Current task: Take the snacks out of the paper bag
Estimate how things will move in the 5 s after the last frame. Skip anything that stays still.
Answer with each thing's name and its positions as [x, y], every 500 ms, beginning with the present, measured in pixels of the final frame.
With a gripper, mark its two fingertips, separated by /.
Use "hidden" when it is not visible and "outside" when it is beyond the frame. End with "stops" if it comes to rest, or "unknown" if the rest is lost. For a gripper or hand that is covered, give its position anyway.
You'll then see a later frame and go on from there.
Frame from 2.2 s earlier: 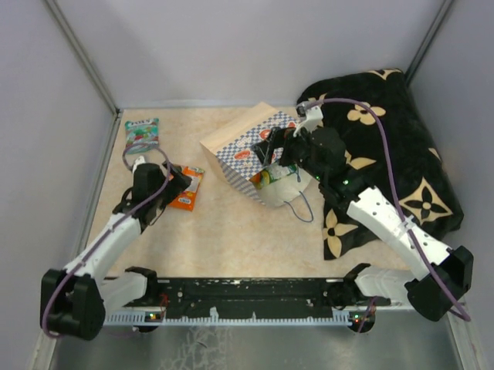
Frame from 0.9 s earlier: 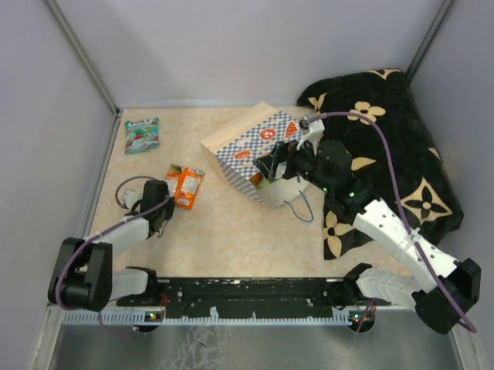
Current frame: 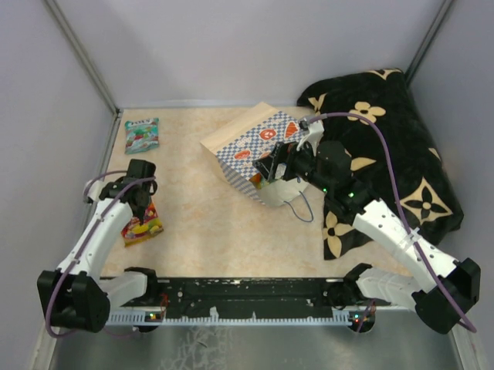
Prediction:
orange candy packet: [140, 223] [139, 221] [142, 220] [141, 221] [143, 225] [141, 224] [138, 213] [137, 191] [136, 179] stops
robot's left gripper: [130, 205]/[130, 205] [128, 203]/[128, 203] [132, 179]/[132, 179] [128, 177]/[149, 162] [143, 212]/[162, 194] [143, 233]/[160, 214] [139, 219]/[157, 201] [140, 197]/[159, 183] [135, 187]/[153, 173] [148, 165]/[169, 152] [216, 156]/[238, 169]
robot's right gripper: [254, 161]/[277, 155] [255, 162]/[278, 156] [255, 163]/[277, 157] [253, 164]/[276, 158] [250, 172]/[272, 165] [252, 173]/[274, 166] [254, 173]/[275, 165] [254, 174]/[276, 167] [254, 174]/[276, 167] [278, 172]/[296, 169] [308, 167]/[320, 179]

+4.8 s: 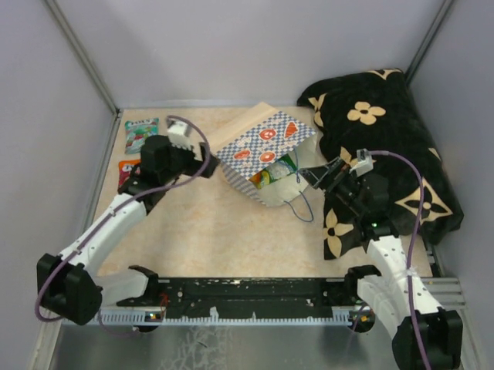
checkered paper bag: [259, 154] [259, 154] [259, 154] [259, 153] [258, 152] [255, 148] stops
orange candy packet: [253, 172] [253, 172] hidden hidden [253, 169] [251, 165] [245, 161] stops
green snack packet: [276, 170] [276, 170] hidden hidden [275, 168] [272, 163] [266, 157] [266, 161] stops
robot's left gripper: [195, 155]/[218, 160] [253, 157]/[270, 180] [280, 150]/[294, 175] [272, 106]/[296, 125] [250, 99]/[277, 113] [252, 102]/[279, 115] [249, 103]/[276, 116] [244, 102]/[271, 114] [245, 108]/[271, 119] stops
robot's right gripper: [301, 169]/[313, 177] [314, 178]/[324, 195] [313, 175]/[322, 192] [298, 168]/[305, 183] [274, 148]/[278, 161] [253, 161]/[260, 169] [247, 171]/[247, 171] [275, 161]/[275, 161] [265, 171]/[272, 173] [248, 162]/[256, 170] [235, 155]/[244, 163]

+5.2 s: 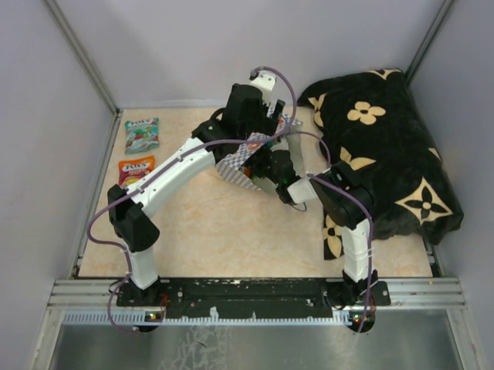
orange candy packet: [245, 163] [245, 163] [246, 163] [247, 164] [255, 166] [282, 172] [277, 212] [264, 227] [252, 237] [230, 236] [218, 236]
robot's left gripper: [246, 108]/[274, 118] [244, 109]/[272, 119] [243, 111]/[270, 121] [242, 113]/[269, 123] [238, 113]/[266, 123] [237, 112]/[264, 122] [243, 126]/[266, 143] [262, 180]/[269, 210] [176, 139]/[204, 148] [146, 147]/[175, 141] [171, 181]/[194, 174]
robot's right gripper: [233, 155]/[243, 162] [259, 167]/[259, 167] [251, 159]/[270, 162] [239, 160]/[253, 160] [263, 167]/[263, 167] [281, 169]/[281, 169] [277, 207]/[277, 207] [266, 223]/[266, 223] [239, 230]/[239, 230] [190, 226]/[212, 212] [242, 233]/[259, 219]

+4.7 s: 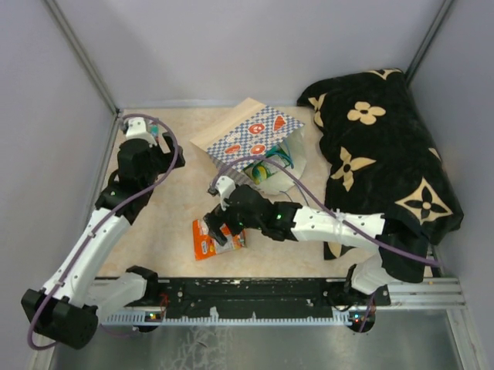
orange candy packet: [218, 236] [218, 236] [220, 236] [224, 237] [215, 231] [168, 206] [178, 207] [182, 196] [184, 181] [180, 189] [179, 196]
robot's left gripper: [152, 155]/[180, 148] [181, 209]/[201, 200] [186, 232]/[201, 224] [202, 240]/[207, 237] [197, 227]/[197, 227] [170, 197]/[170, 197] [165, 201]/[165, 201] [163, 184]/[163, 184] [163, 190]/[163, 190] [166, 200]/[166, 200] [167, 235]/[171, 223]
robot's right gripper: [209, 233]/[228, 212] [252, 223]/[266, 217] [240, 225]/[250, 221] [239, 228]/[250, 224] [242, 224]/[253, 220] [248, 222]/[259, 217] [251, 226]/[262, 220] [250, 226]/[261, 221] [249, 232]/[261, 227] [246, 231]/[257, 226] [246, 230]/[260, 223]

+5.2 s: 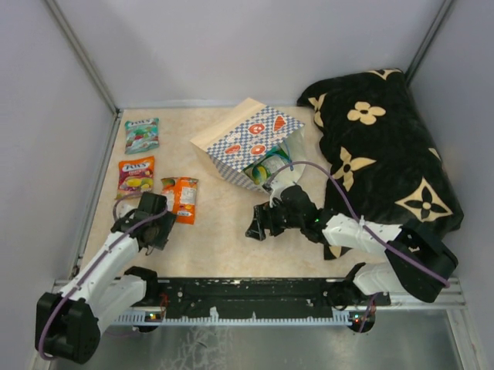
orange candy packet: [179, 200] [179, 199] [181, 192] [184, 186] [184, 184] [174, 191] [174, 190] [176, 192] [175, 200] [170, 209] [166, 215]
robot's left gripper: [167, 239]/[175, 220] [167, 223]/[175, 205] [170, 211]/[176, 195] [170, 201]/[178, 188] [183, 199]/[183, 199] [172, 179]/[172, 179] [157, 182]/[157, 182] [165, 192]/[165, 192] [155, 186]/[155, 186] [164, 185]/[164, 185] [149, 224]/[166, 205]
robot's right gripper: [246, 233]/[261, 226] [246, 234]/[261, 227] [246, 236]/[260, 228] [244, 237]/[258, 229] [245, 239]/[259, 231] [245, 240]/[259, 232] [243, 242]/[257, 234] [243, 248]/[257, 239] stops

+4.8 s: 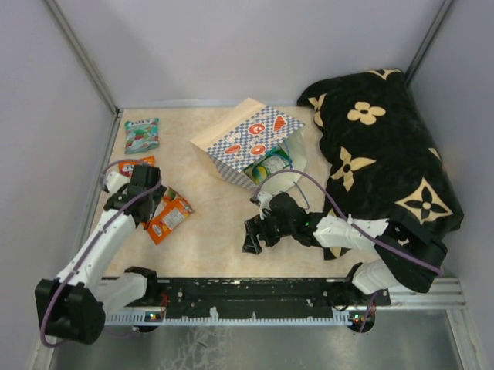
orange candy packet: [166, 215] [166, 215] [166, 215] [164, 215] [167, 213] [179, 200] [184, 181] [188, 178] [190, 176] [185, 173] [164, 171]
robot's left gripper: [147, 210]/[158, 191] [149, 228]/[167, 211] [149, 225]/[166, 208] [138, 230]/[153, 210] [137, 233]/[150, 212] [135, 208]/[146, 191] [152, 193]/[163, 178] [169, 178]/[173, 165] [183, 178]/[180, 169] [178, 171]/[178, 171] [146, 163]/[146, 163]
robot's right gripper: [243, 249]/[257, 238] [236, 244]/[250, 232] [186, 221]/[201, 210] [176, 219]/[191, 209] [182, 211]/[182, 211] [187, 193]/[187, 193] [195, 175]/[195, 175] [200, 163]/[200, 163] [202, 167]/[202, 167] [202, 167]/[202, 167] [267, 156]/[280, 154]

